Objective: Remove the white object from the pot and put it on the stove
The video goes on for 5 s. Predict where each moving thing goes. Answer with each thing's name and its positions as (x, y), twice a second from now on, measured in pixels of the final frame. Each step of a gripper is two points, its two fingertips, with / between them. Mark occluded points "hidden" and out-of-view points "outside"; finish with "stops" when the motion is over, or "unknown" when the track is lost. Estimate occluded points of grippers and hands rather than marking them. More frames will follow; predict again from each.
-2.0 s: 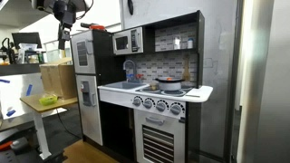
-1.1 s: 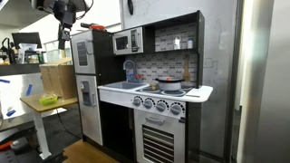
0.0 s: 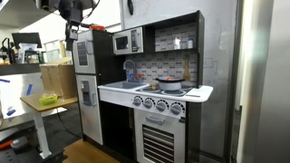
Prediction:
gripper: (75, 39)/(70, 50) (114, 25)/(103, 38) (127, 25)/(113, 35) (131, 22)/(116, 32) (156, 19)/(137, 28) (155, 38)/(138, 41) (157, 55)/(140, 56) (163, 61)/(146, 62) (162, 61)/(146, 62) (170, 68)/(152, 68) (173, 71)/(156, 70)

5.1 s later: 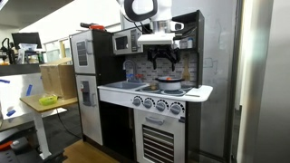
gripper: (173, 71)/(156, 70) (177, 74)/(161, 72) (174, 75)/(163, 74) (170, 78)/(162, 77) (171, 81)/(159, 79) (170, 81)/(160, 78) (172, 81)/(161, 79) (171, 81)/(162, 79) (173, 81)/(164, 79) (176, 78)/(166, 76) (176, 79)/(166, 77)

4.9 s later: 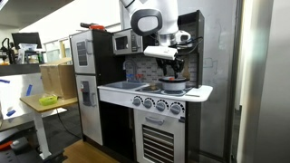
white shaker with orange cap: (172, 83) (172, 83) (172, 80) (171, 77) (166, 67) (159, 69) (151, 76) (146, 82) stops
gripper: (176, 78)/(166, 76) (177, 82)/(168, 80) (176, 82)/(170, 81) (175, 78)/(170, 77) (171, 65)/(166, 64) (159, 64)/(154, 64) (153, 75)/(148, 74) (149, 81)/(145, 80) (150, 84)/(143, 82) (153, 83)/(142, 80) (153, 77)/(141, 75)

